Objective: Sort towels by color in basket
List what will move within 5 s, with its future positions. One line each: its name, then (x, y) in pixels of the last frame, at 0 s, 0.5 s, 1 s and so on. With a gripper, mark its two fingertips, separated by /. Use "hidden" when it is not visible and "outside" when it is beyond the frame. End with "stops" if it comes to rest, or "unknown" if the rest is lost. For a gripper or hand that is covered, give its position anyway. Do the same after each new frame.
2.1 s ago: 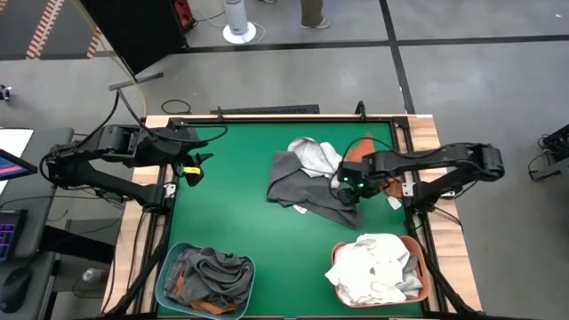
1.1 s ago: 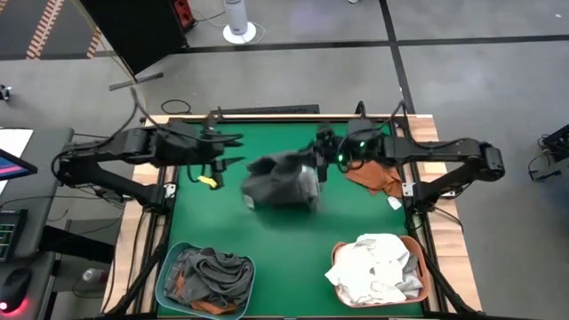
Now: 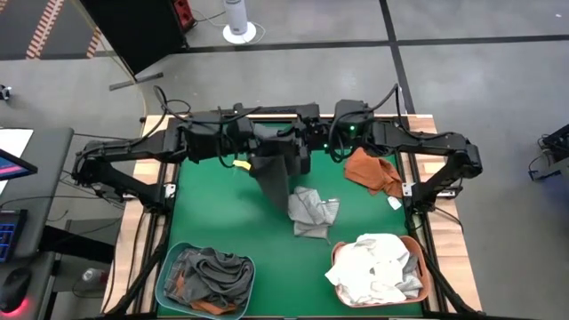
dark gray cloth: (274, 165) (229, 189) (184, 213) (181, 233) (206, 251) (216, 260) (217, 261) stops
robot's left gripper: (278, 133)/(278, 133) (237, 129)/(237, 129) (162, 171)/(162, 171) (133, 203)/(133, 203) (191, 256)/(191, 256) (200, 270)/(200, 270) (208, 295)/(208, 295) (217, 299)/(217, 299) (216, 294)/(220, 299) (210, 290)/(218, 303) (206, 247)/(216, 258)
robot's right gripper: (267, 142)/(267, 139) (281, 156)/(280, 143) (304, 135)/(308, 124) (299, 148)/(309, 141) (330, 171)/(339, 159) (320, 179)/(328, 166) (321, 188)/(328, 174) (321, 192)/(328, 178) (321, 193)/(328, 179) (321, 192)/(328, 178) (315, 191)/(322, 177)

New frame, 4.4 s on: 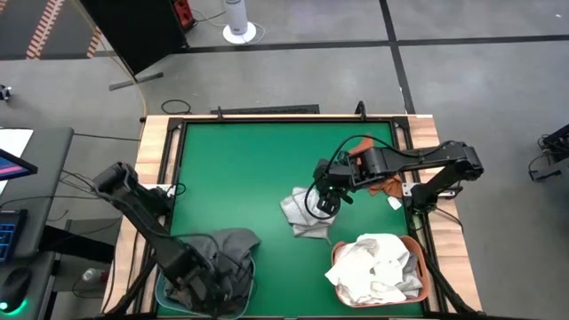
dark gray cloth: (217, 265) (218, 266) (218, 266) (218, 267) (211, 270) (200, 275) (203, 271) stops
robot's left gripper: (211, 290)/(219, 303) (206, 267)/(213, 279) (222, 228)/(233, 236) (234, 239)/(243, 243) (237, 244)/(237, 244) (185, 285)/(185, 285) (196, 283)/(199, 287) (195, 282)/(202, 290) (194, 266)/(202, 270) (196, 230)/(203, 234) (197, 219)/(206, 221)
robot's right gripper: (321, 193)/(328, 178) (318, 191)/(325, 177) (307, 198)/(315, 184) stops

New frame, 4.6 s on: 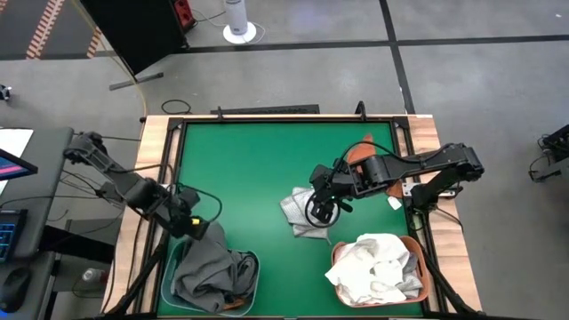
robot's left gripper: (195, 226)/(203, 230) (200, 220)/(208, 223) (220, 238)/(227, 239) (224, 258)/(227, 258) (229, 267)/(233, 272) (235, 259)/(240, 265) (230, 225)/(234, 233) (223, 245)/(223, 252) (222, 275)/(223, 284) (226, 274)/(228, 283) (222, 255)/(223, 264)

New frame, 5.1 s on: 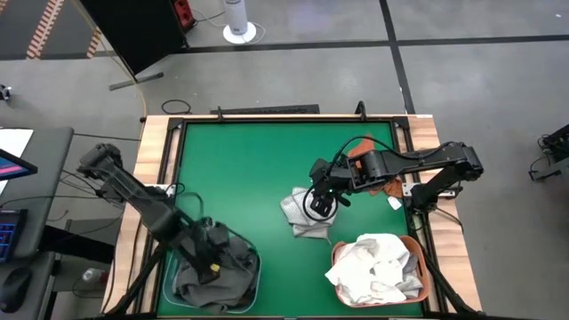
robot's left gripper: (220, 254)/(221, 263) (211, 273)/(212, 282) (211, 263)/(212, 271) (212, 307)/(209, 315) (212, 281)/(213, 287) (219, 289)/(220, 295) (212, 290)/(212, 295) (213, 218)/(217, 221) (226, 238)/(229, 240) (245, 240)/(245, 243) (231, 231)/(232, 234)

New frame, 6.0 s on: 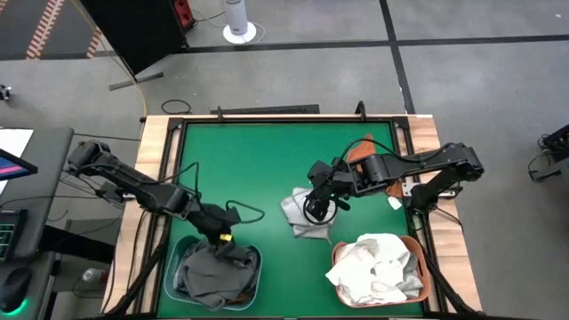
dark gray cloth: (218, 272) (218, 272) (225, 269) (222, 267) (222, 267) (221, 271) (221, 275) (221, 274) (224, 271) (233, 260) (228, 262)
robot's left gripper: (238, 252)/(239, 255) (234, 276)/(235, 279) (239, 261)/(241, 264) (246, 263)/(247, 267) (231, 225)/(234, 227) (230, 242)/(232, 243) (237, 246)/(237, 246) (220, 263)/(220, 263) (228, 259)/(228, 259) (233, 249)/(233, 249) (228, 251)/(228, 251)

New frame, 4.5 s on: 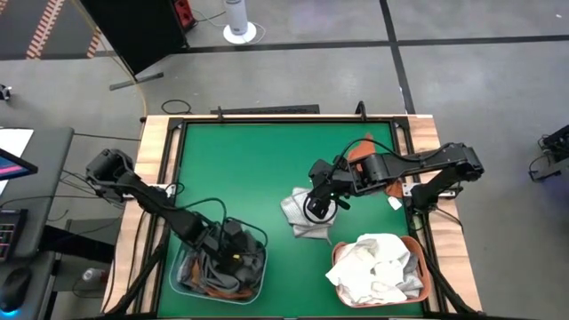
robot's left gripper: (233, 249)/(233, 249) (228, 251)/(228, 251) (216, 214)/(217, 214) (222, 228)/(231, 228) (227, 230)/(235, 229) (231, 238)/(235, 238) (235, 240)/(235, 241) (241, 271)/(241, 271) (247, 269)/(247, 270) (247, 264)/(250, 274) (243, 256)/(245, 269)

